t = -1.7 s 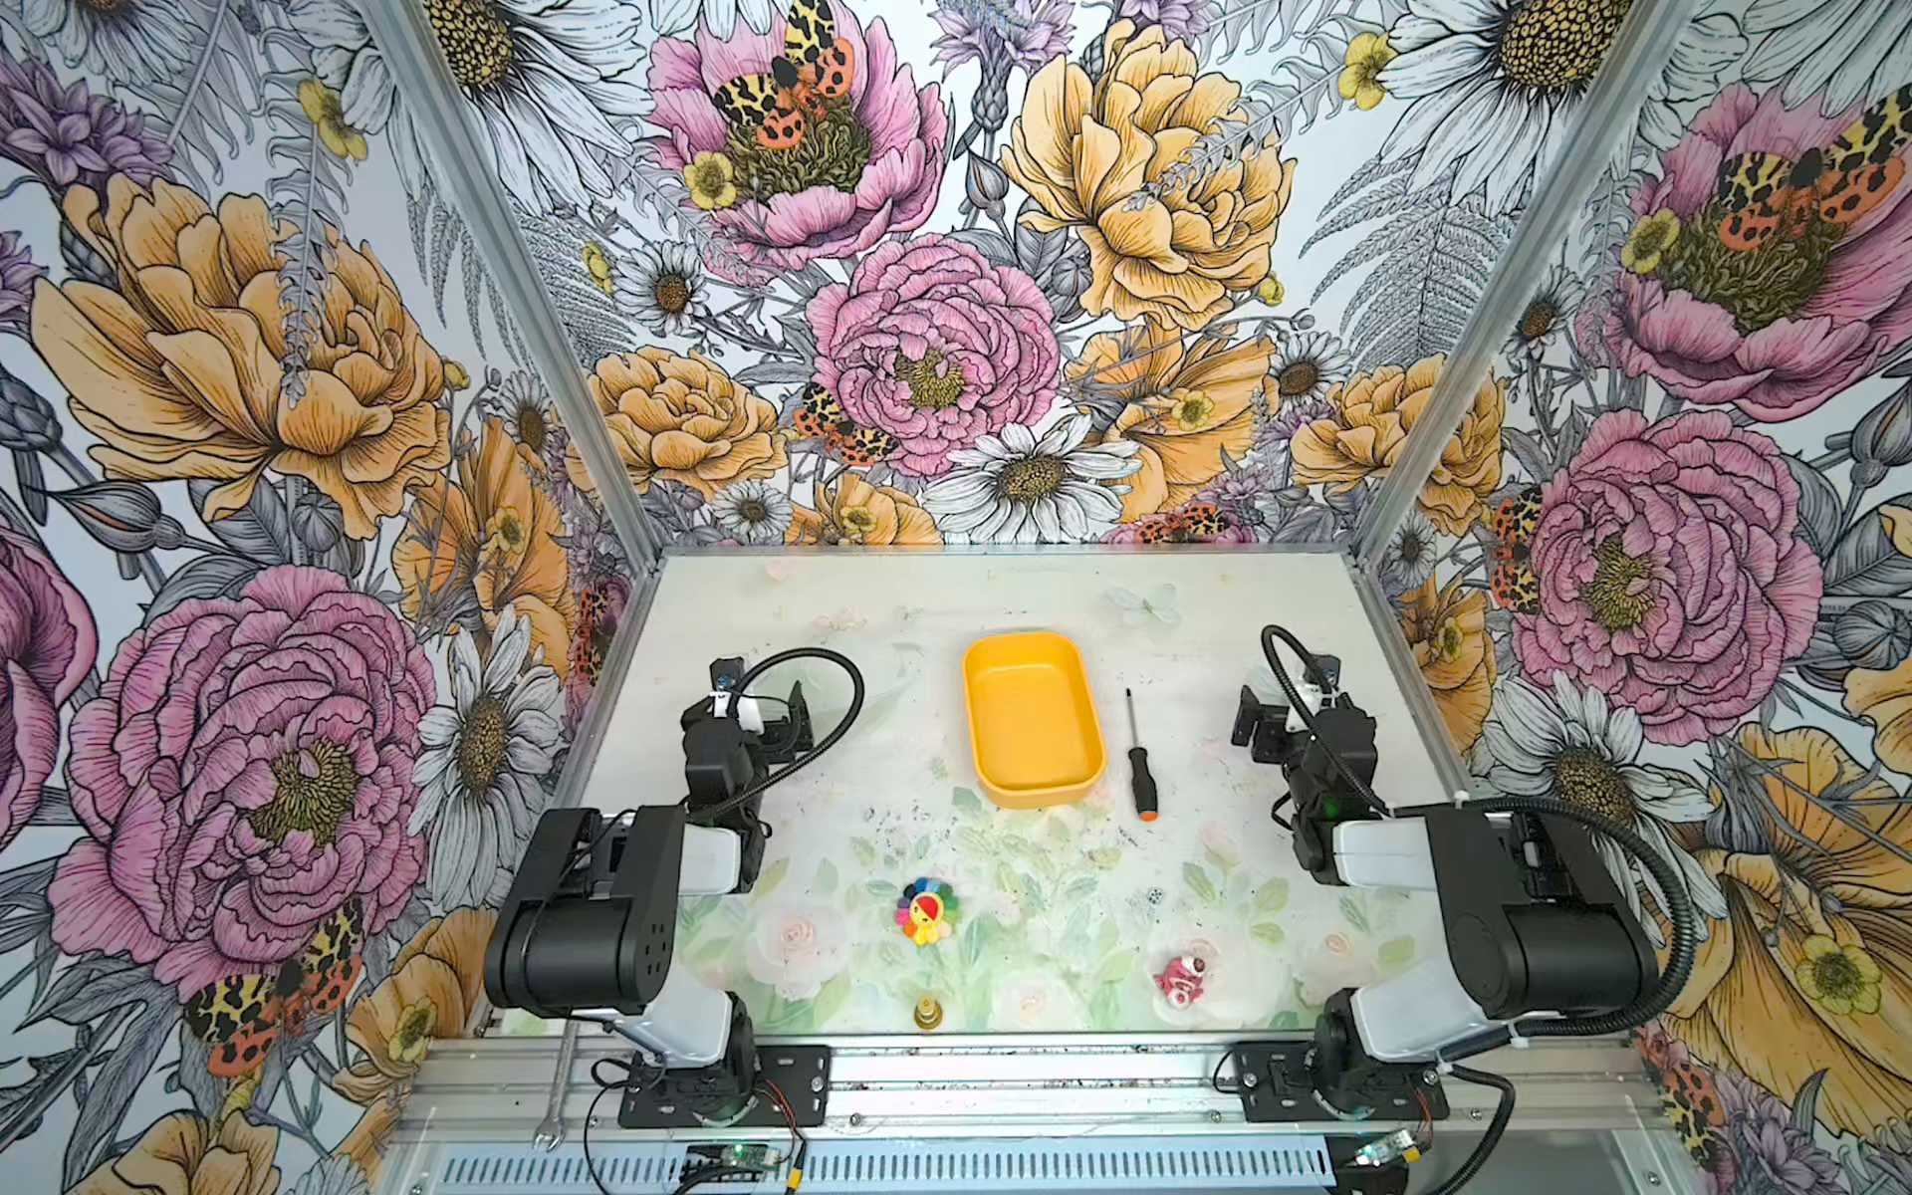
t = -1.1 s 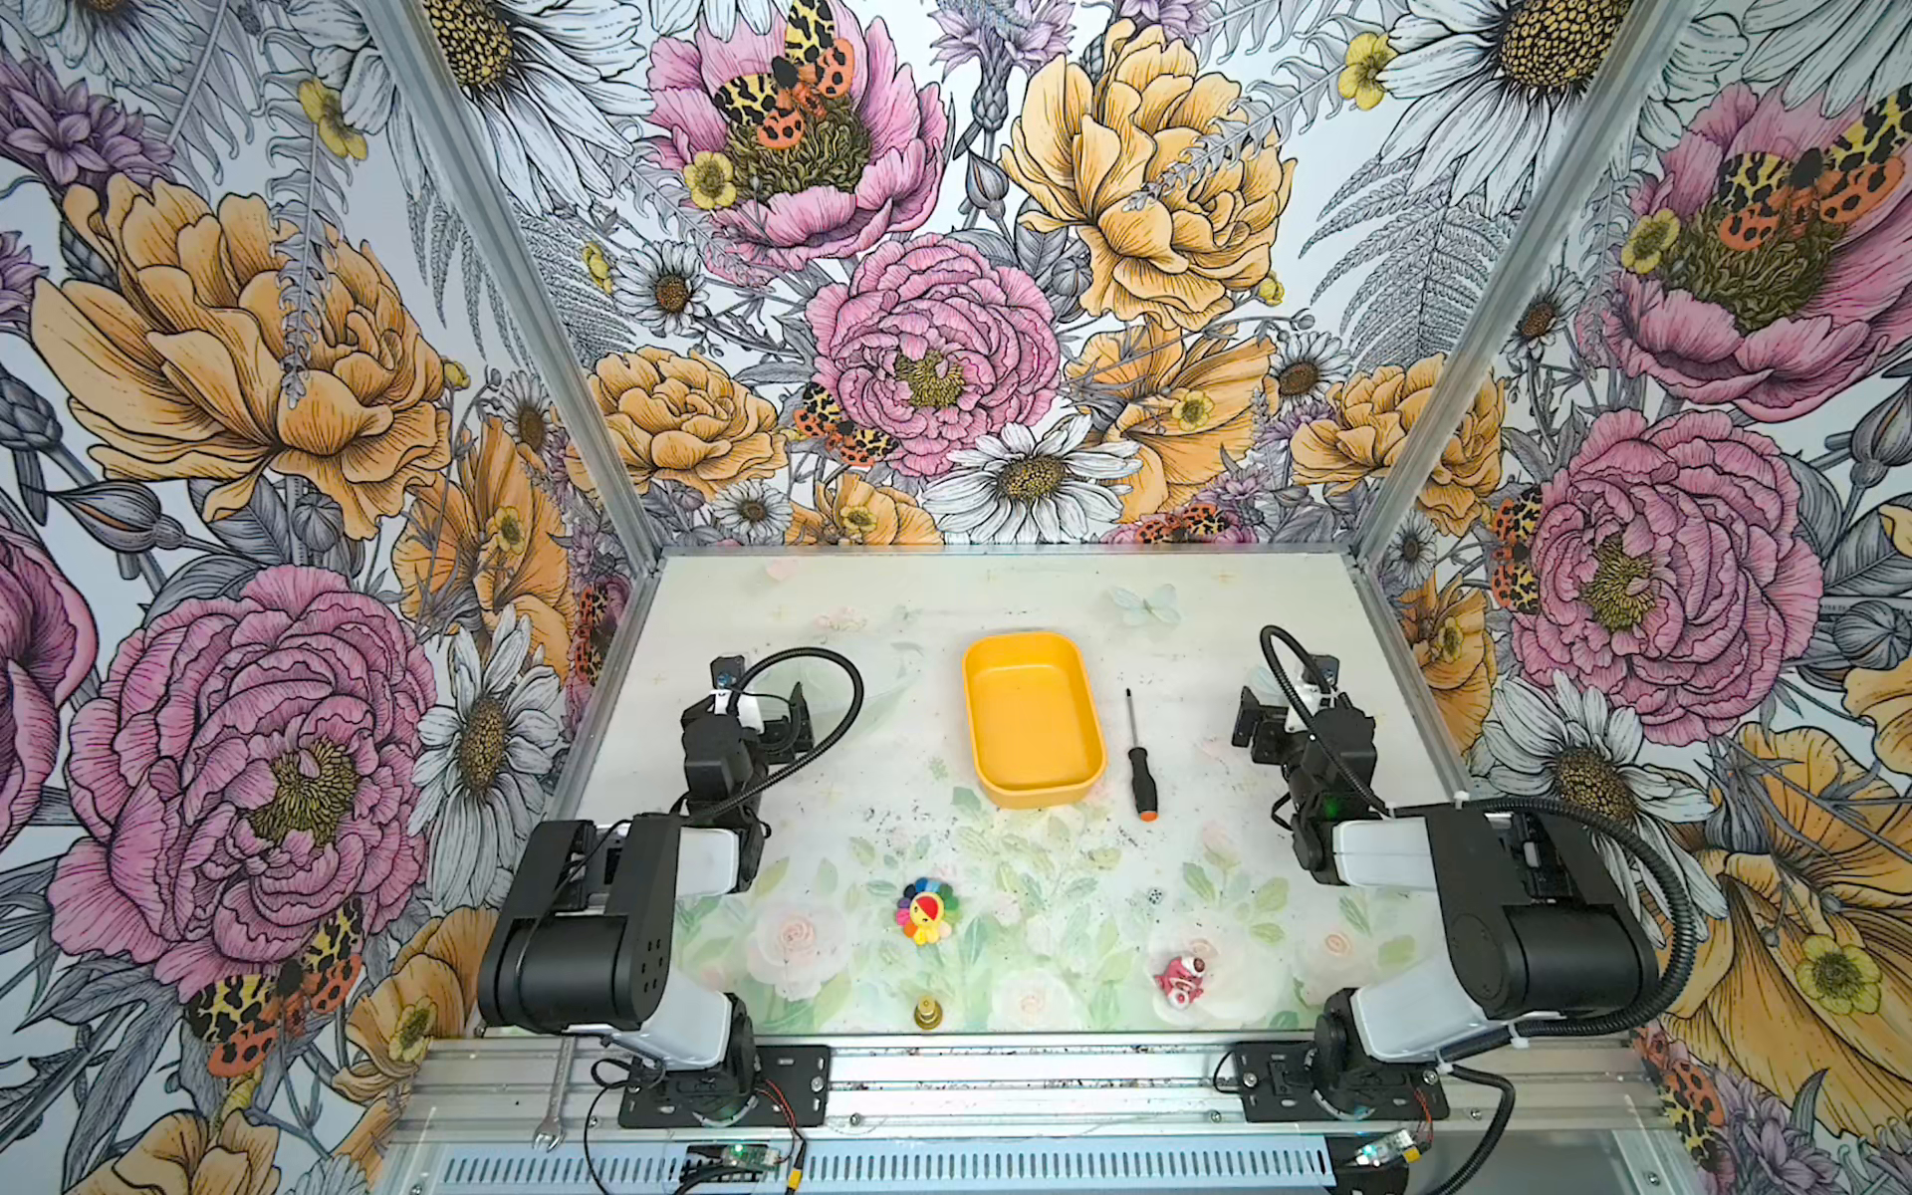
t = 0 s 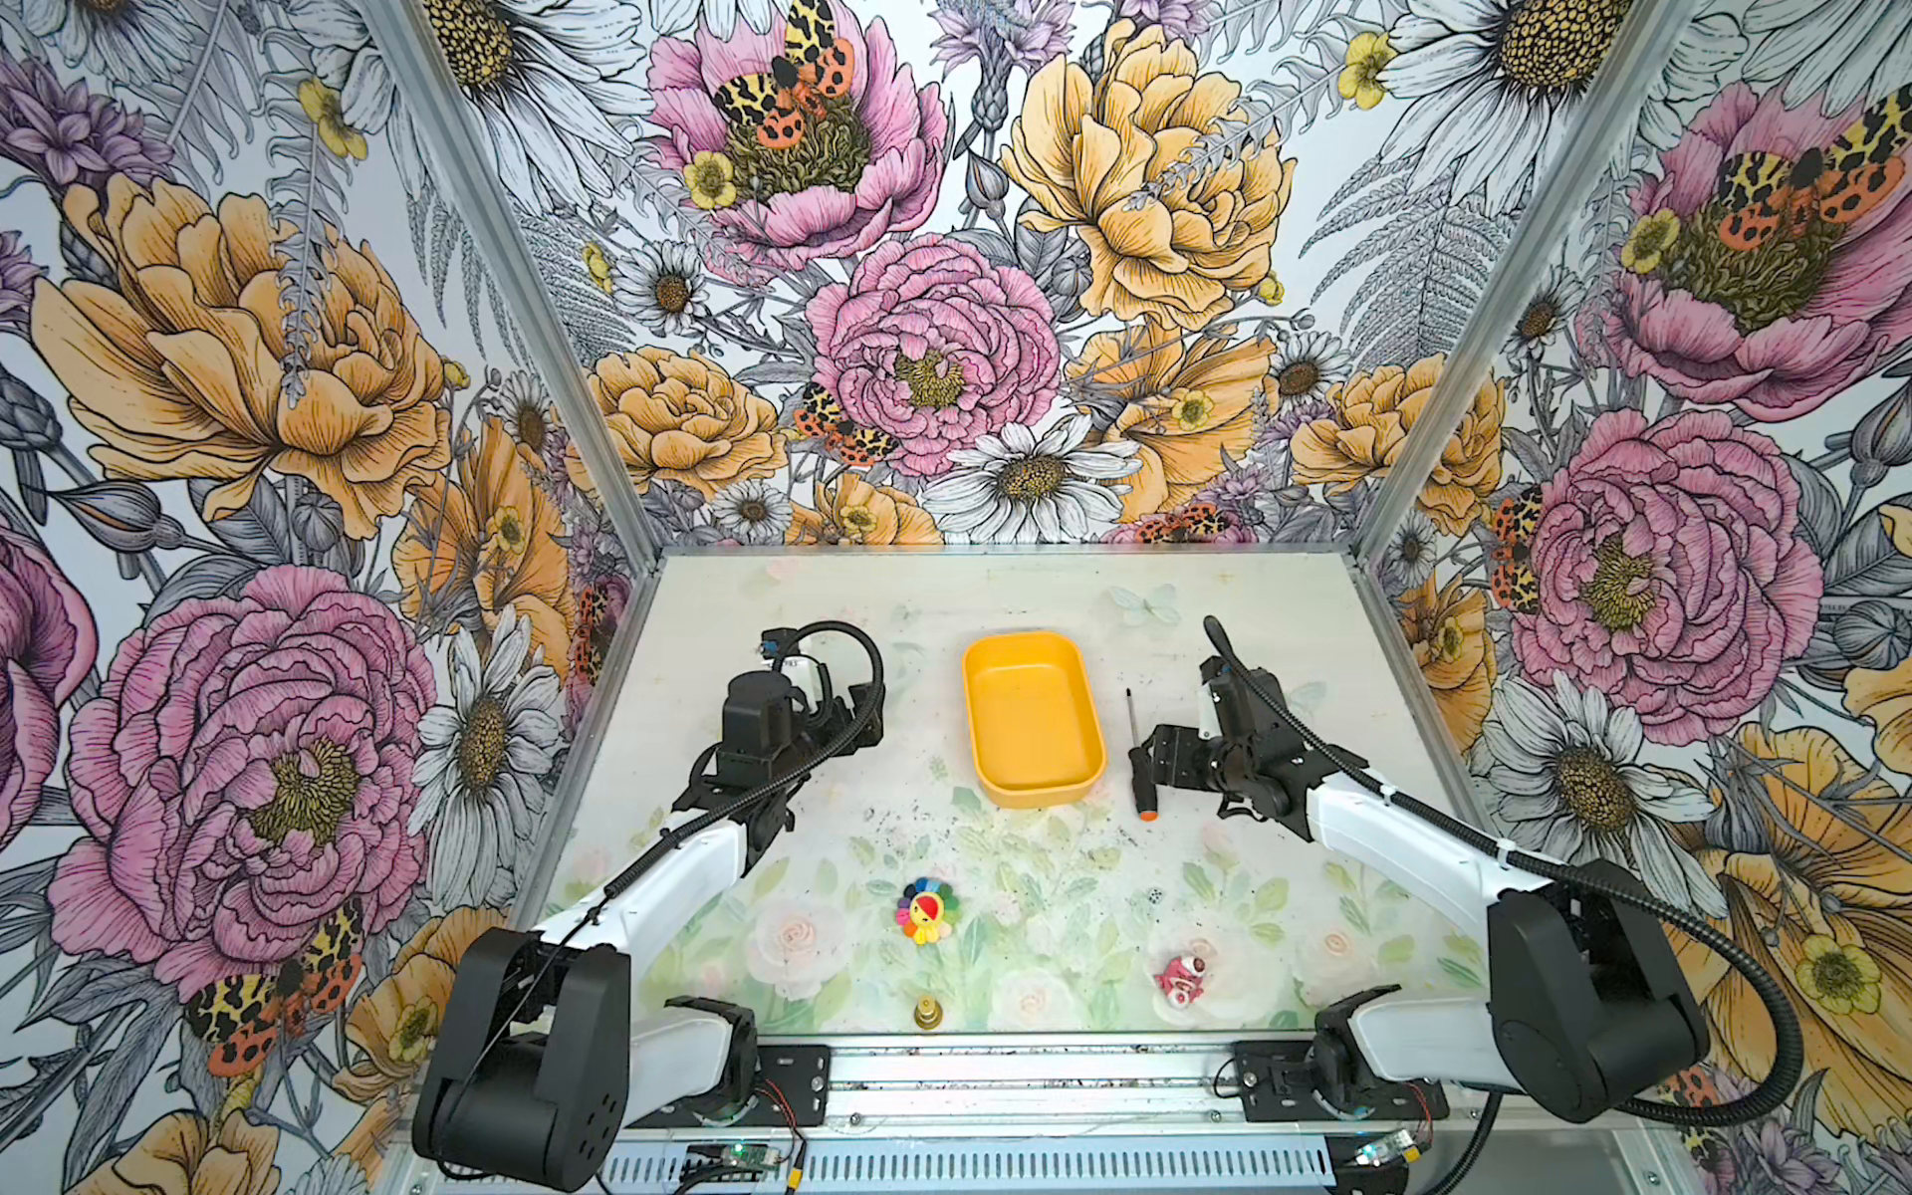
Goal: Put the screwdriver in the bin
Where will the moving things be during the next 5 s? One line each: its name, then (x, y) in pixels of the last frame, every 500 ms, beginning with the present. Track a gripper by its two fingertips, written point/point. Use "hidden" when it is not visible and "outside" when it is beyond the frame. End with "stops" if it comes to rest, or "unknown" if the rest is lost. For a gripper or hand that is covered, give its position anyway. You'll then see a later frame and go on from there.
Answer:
black and orange screwdriver: (1138, 759) (1138, 759) (1138, 759) (1138, 759) (1097, 725) (1056, 692) (1046, 696) (1055, 721) stops
left gripper: (819, 684)/(875, 690) (823, 686)/(880, 692) (828, 688)/(885, 694) (833, 690)/(890, 696) (842, 691)/(898, 699) (851, 693)/(905, 701) stops
right gripper: (1150, 747)/(1201, 735) (1144, 757)/(1187, 748) (1138, 767)/(1173, 761) (1132, 777)/(1159, 774) (1091, 747)/(1117, 743) (1050, 717)/(1074, 712) (1034, 722)/(1061, 716) (1034, 745)/(1067, 739) (1034, 750)/(1067, 744) (1030, 750)/(1071, 741) (1027, 733)/(1081, 721)

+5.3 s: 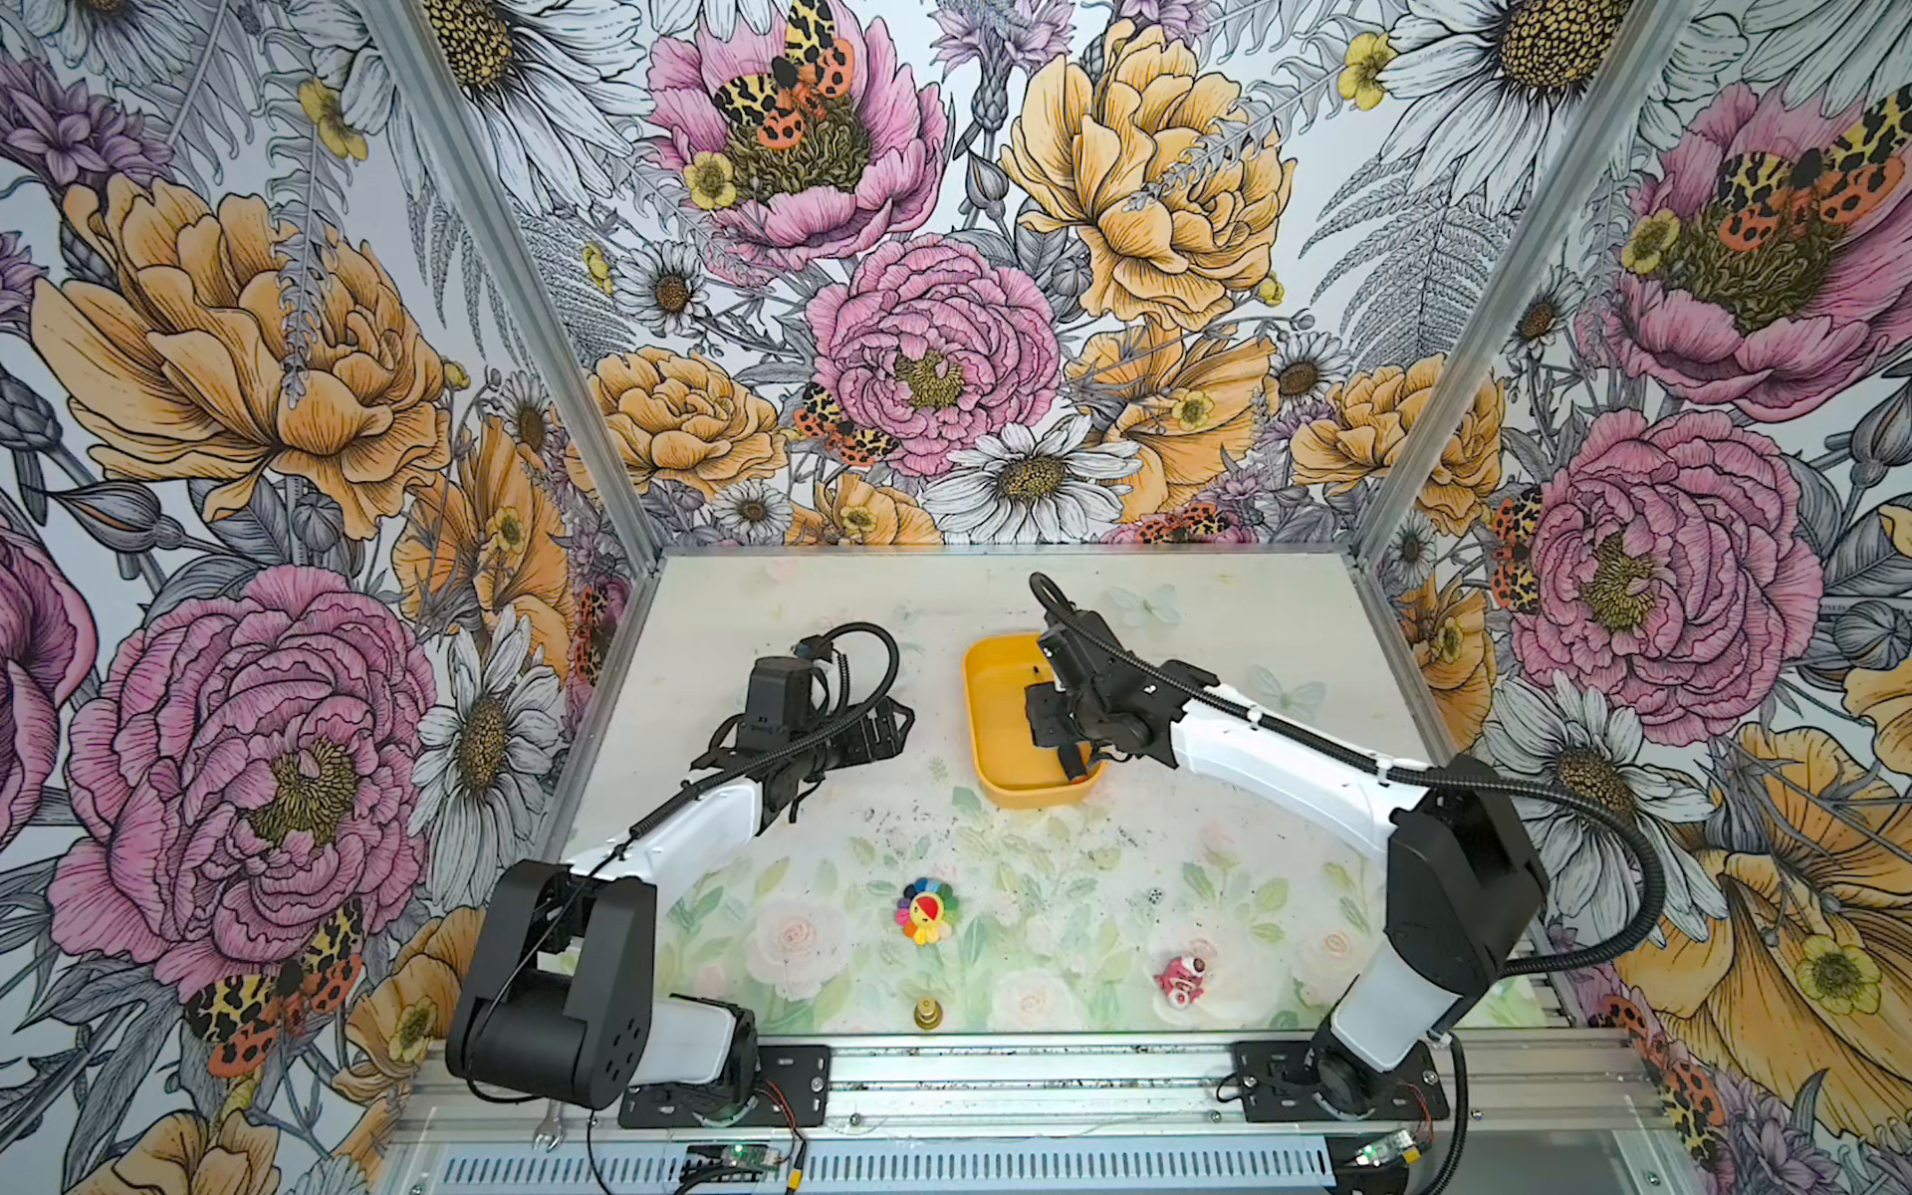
left gripper: (860, 702)/(914, 711) (843, 690)/(899, 696) (804, 678)/(860, 680) (759, 666)/(816, 663) (750, 675)/(809, 672) stops
right gripper: (1031, 708)/(1084, 696) (1183, 696)/(1239, 691) (1235, 709)/(1292, 707) (1264, 729)/(1320, 729) (1259, 715)/(1316, 716) (1255, 701)/(1311, 704) (1252, 692)/(1309, 695) stops

